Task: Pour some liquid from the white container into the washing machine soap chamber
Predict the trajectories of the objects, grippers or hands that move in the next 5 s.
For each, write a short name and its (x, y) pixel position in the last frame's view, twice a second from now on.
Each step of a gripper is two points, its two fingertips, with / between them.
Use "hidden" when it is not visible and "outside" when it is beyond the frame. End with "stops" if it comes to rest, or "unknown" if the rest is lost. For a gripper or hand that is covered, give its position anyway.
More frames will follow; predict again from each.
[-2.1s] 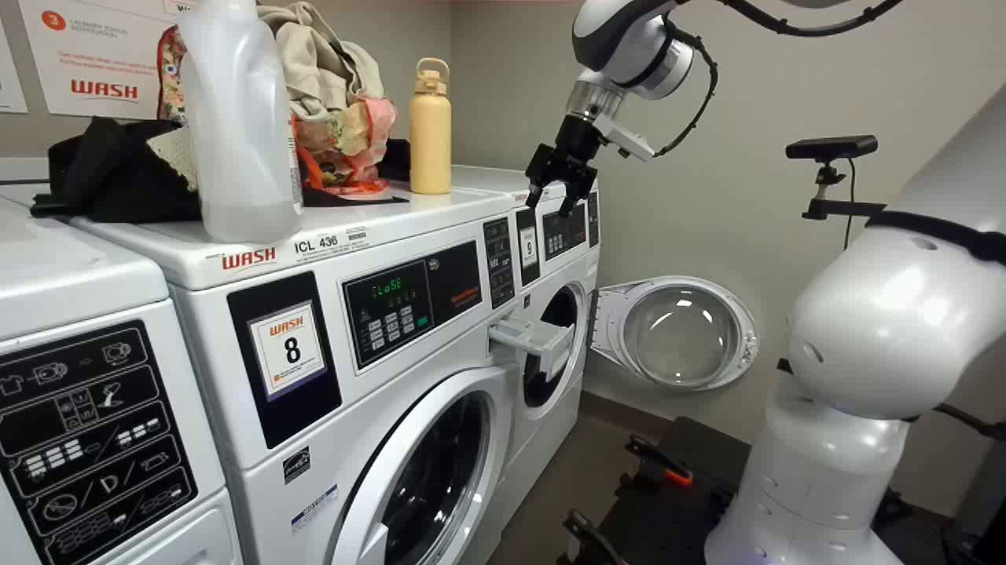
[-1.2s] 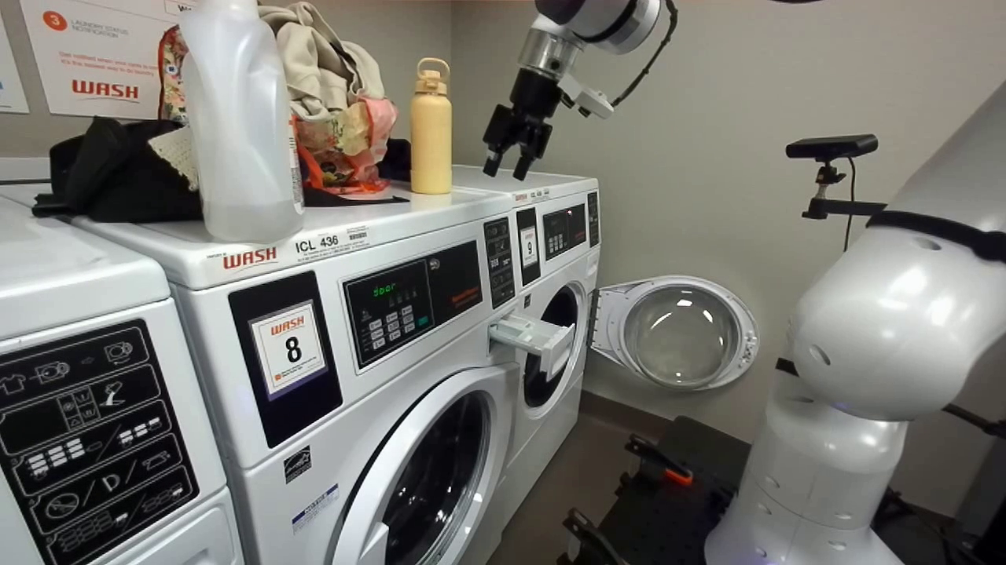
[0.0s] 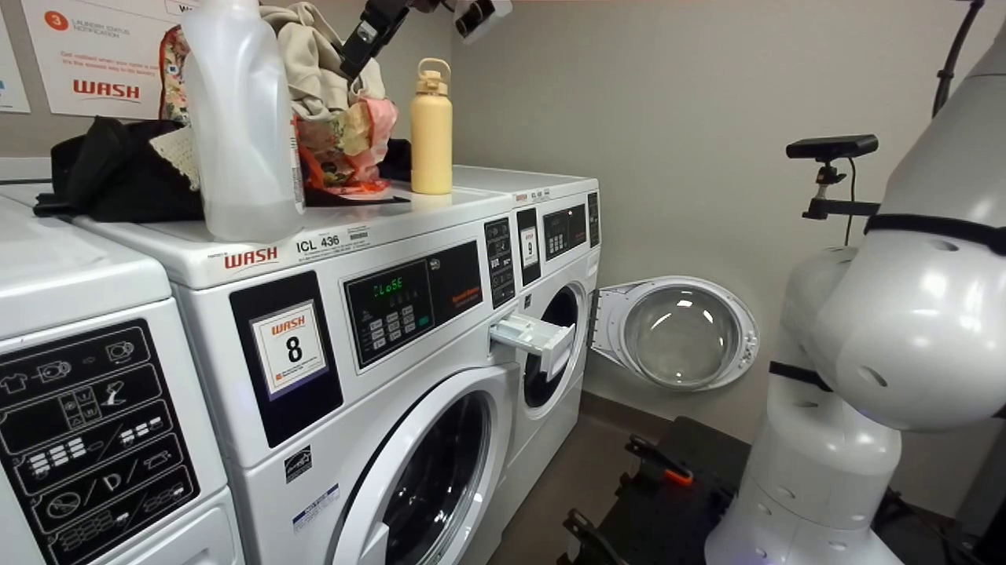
white detergent bottle: (245, 122) (245, 122) (245, 122) (244, 122) (242, 122) (240, 121) (241, 118) (245, 116) (262, 116) (278, 116) (320, 113)
gripper: (346, 72)/(349, 59) (313, 64)/(333, 38) (283, 81)/(303, 54) (261, 97)/(269, 73) (241, 104)/(239, 81) (235, 104)/(216, 77) (223, 109)/(186, 81) (224, 116)/(181, 93) (219, 117)/(203, 110) (223, 115)/(210, 109) (307, 102)/(297, 100)

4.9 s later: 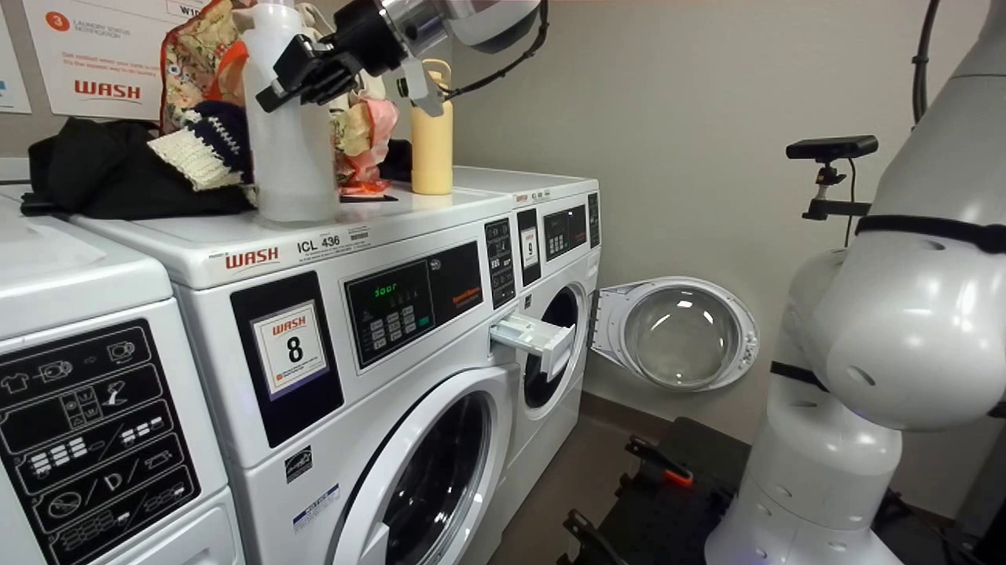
white detergent bottle: (291, 116) (393, 107) (467, 126) (519, 188) (547, 228) (547, 263) (522, 298) (514, 318) (493, 311) (474, 312) (465, 325)
gripper: (278, 106)/(267, 103) (378, 91)/(369, 89) (457, 114)/(449, 112) (507, 170)/(501, 167) (532, 200)/(526, 195) (533, 224)/(526, 217) (513, 254)/(507, 245) (514, 280)/(508, 270) (499, 266)/(495, 255) (481, 269)/(478, 256) (469, 281)/(466, 269)

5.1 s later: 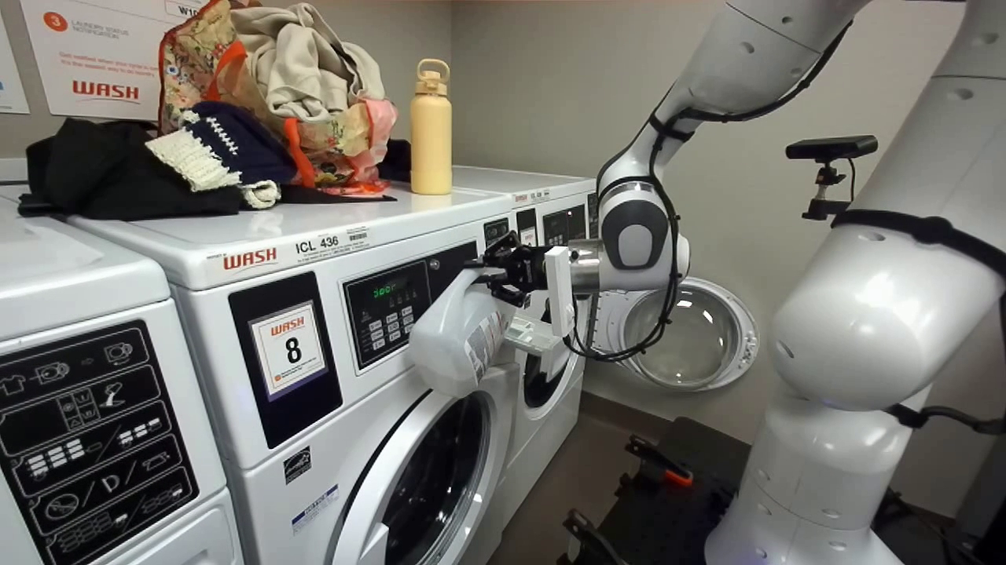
white detergent bottle: (464, 326) (465, 331) (467, 325) (468, 325) (468, 327) (470, 328) (482, 331) (504, 329) (509, 312) (508, 294) (507, 280)
gripper: (468, 282)/(466, 269) (470, 285)/(467, 273) (472, 280)/(469, 267) (472, 280)/(469, 268) (471, 284)/(467, 272) (472, 284)/(468, 273) (486, 286)/(483, 274) (514, 286)/(513, 273) (521, 265)/(522, 252) (525, 250)/(528, 238) (534, 253)/(539, 242)

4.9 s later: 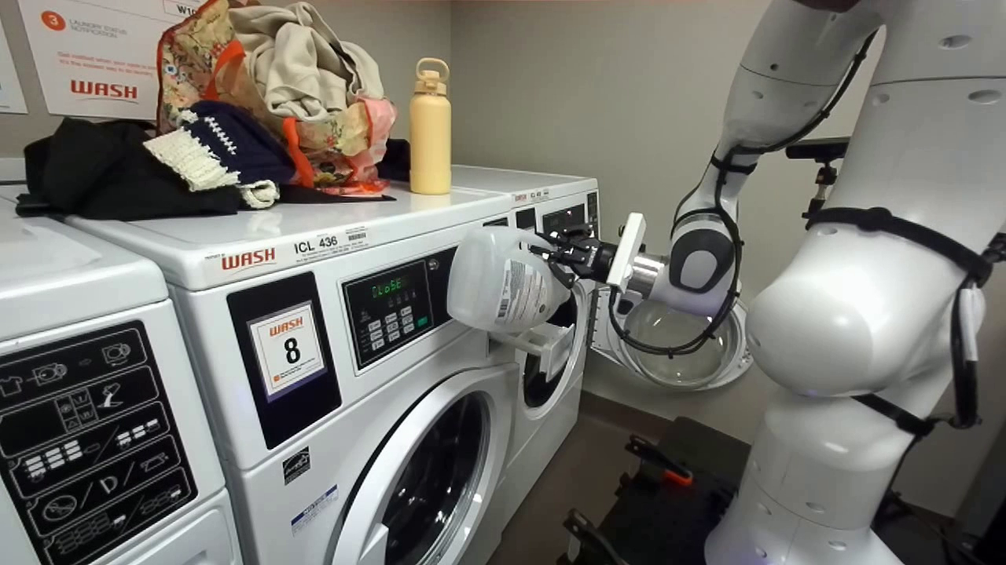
white detergent bottle: (508, 281) (505, 277) (497, 275) (492, 279) (491, 282) (487, 292) (488, 308) (502, 311) (508, 299) (508, 275) (518, 237)
gripper: (532, 252)/(537, 241) (533, 252)/(539, 243) (525, 252)/(531, 243) (522, 256)/(527, 247) (521, 258)/(526, 249) (511, 264)/(515, 253) (509, 271)/(512, 259) (516, 275)/(516, 262) (516, 250)/(514, 237) (510, 226)/(508, 213) (519, 193)/(515, 181)

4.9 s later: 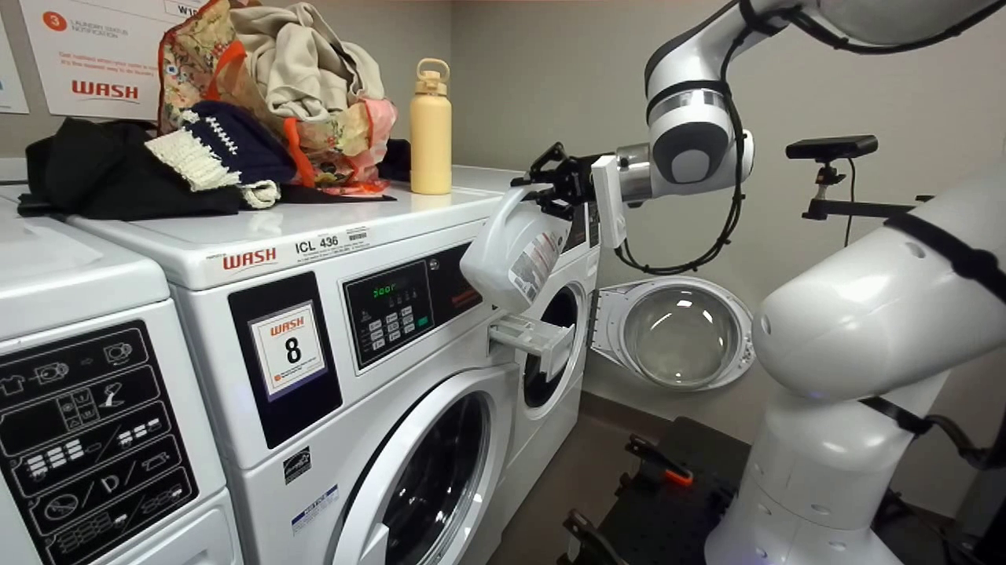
white detergent bottle: (517, 243) (526, 196) (522, 151) (488, 102) (443, 100) (407, 110) (387, 111) (376, 109) (379, 111) (383, 115) (387, 118)
gripper: (518, 199)/(514, 187) (525, 152)/(521, 139) (519, 103)/(515, 90) (486, 62)/(482, 50) (439, 70)/(434, 62) (399, 88)/(393, 83) (377, 90)/(372, 84) (364, 86)/(357, 80) (360, 98)/(352, 92) (367, 94)/(350, 81) (379, 92)/(348, 67)

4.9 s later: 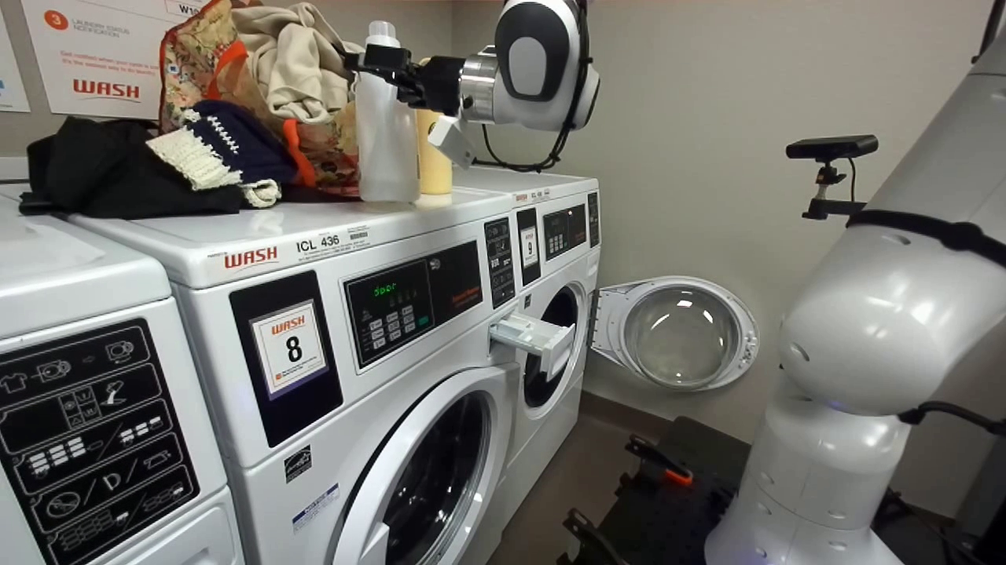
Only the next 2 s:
gripper: (378, 92)/(348, 67) (388, 103)/(356, 78) (413, 108)/(379, 86) (432, 106)/(397, 85) (472, 110)/(441, 87)

